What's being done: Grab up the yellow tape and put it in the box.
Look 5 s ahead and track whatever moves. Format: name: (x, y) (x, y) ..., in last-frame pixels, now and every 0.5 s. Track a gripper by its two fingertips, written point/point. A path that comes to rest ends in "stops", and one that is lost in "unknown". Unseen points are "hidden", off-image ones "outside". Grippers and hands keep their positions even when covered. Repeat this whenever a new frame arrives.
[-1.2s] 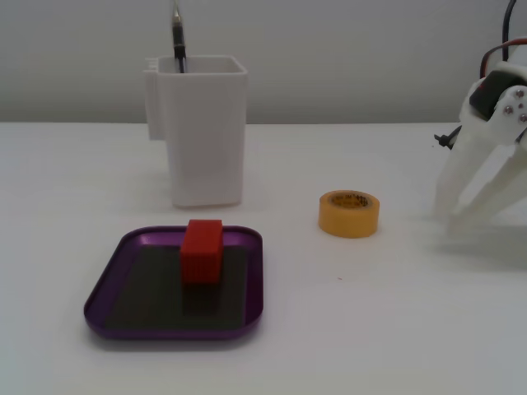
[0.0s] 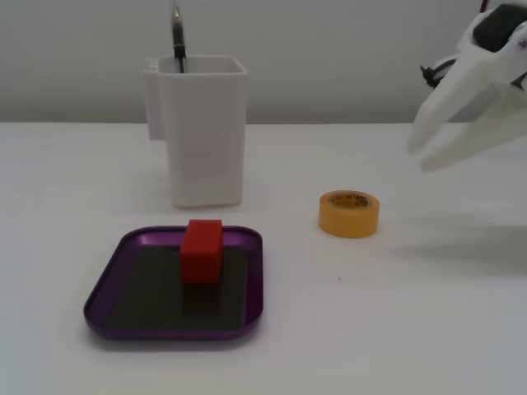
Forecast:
yellow tape roll: (349, 214) (349, 214) (349, 214) (349, 214) (349, 214) (360, 199) (377, 173) (404, 128) (313, 186) (222, 245) (184, 279)
white robot gripper: (412, 151)/(423, 168) (380, 169)/(416, 184) (364, 188)/(408, 197) (355, 192)/(399, 200) (351, 198)/(394, 205) (362, 191)/(398, 201) (385, 175)/(407, 190) (416, 138)/(437, 160) (327, 193)/(350, 213) (238, 248)/(262, 265) outside

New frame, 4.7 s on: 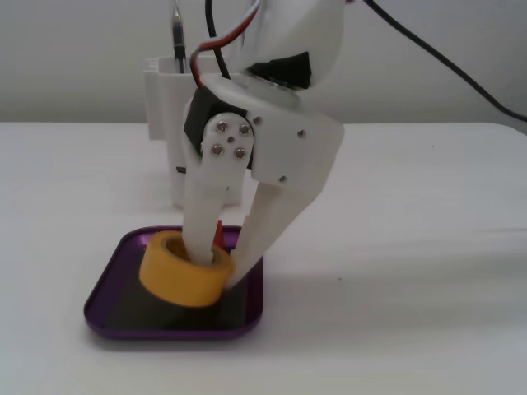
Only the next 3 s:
yellow tape roll: (186, 268) (182, 286) (180, 296) stops
white robot gripper: (203, 270)/(227, 286) outside outside (435, 56)/(468, 75) (426, 170)/(451, 189) (439, 221)/(454, 231) (442, 228)/(456, 236)

